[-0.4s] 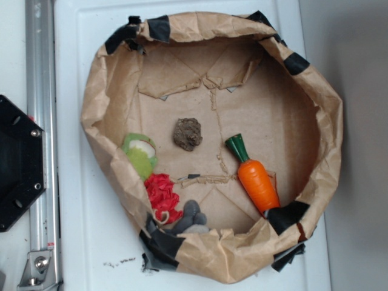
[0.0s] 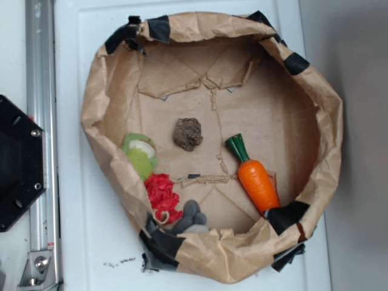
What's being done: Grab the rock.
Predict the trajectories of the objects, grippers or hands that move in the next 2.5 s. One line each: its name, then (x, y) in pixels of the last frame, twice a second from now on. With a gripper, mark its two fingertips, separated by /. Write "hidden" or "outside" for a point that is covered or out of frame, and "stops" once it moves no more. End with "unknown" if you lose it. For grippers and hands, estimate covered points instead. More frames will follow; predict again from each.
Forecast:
red crumpled paper: (162, 198) (165, 199) (165, 199) (167, 202) (170, 206) (172, 208)
green plush toy: (139, 156) hidden (139, 156) (141, 159) (142, 162) (143, 165)
gray plush toy: (189, 222) (189, 222) (189, 222) (192, 221) (195, 221) (197, 221)
black robot gripper: outside (149, 110)/(195, 120) (164, 122)/(199, 132) (171, 124)/(203, 132) (178, 125)/(207, 131) (184, 126)/(210, 131)

